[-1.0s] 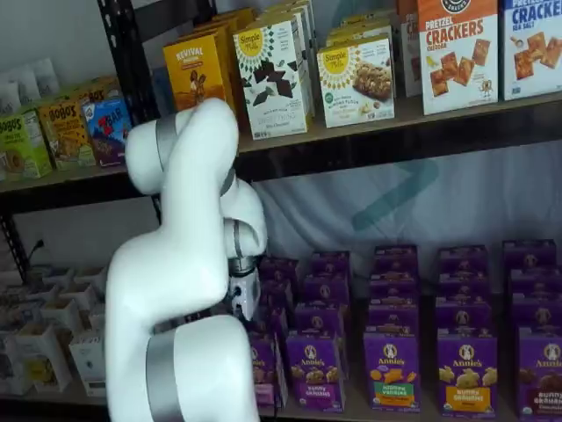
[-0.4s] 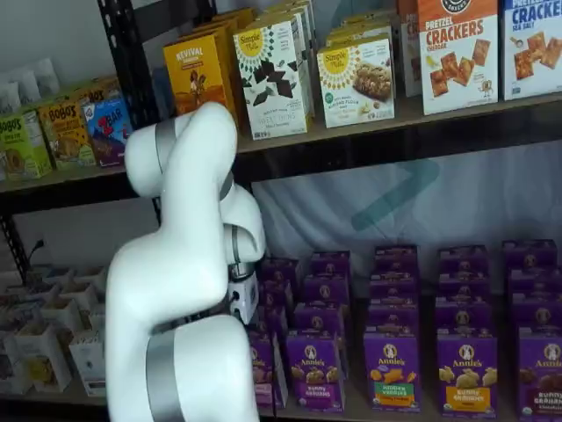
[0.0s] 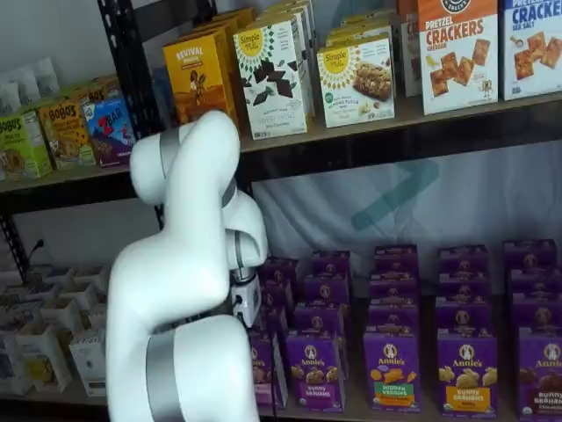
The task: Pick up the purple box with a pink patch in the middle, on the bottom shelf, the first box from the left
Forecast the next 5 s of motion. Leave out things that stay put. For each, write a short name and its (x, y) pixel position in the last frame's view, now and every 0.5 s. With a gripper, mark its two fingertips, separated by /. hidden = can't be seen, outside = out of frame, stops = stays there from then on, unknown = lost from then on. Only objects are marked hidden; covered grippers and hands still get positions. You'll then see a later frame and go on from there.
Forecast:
gripper: (247, 349)/(257, 324) (252, 351)/(262, 327) (253, 359)/(262, 334) (253, 365)/(262, 340) (254, 366)/(262, 344) (254, 365)/(261, 347) (256, 364)/(261, 348) (257, 363)/(262, 349) (257, 362)/(260, 352) stops

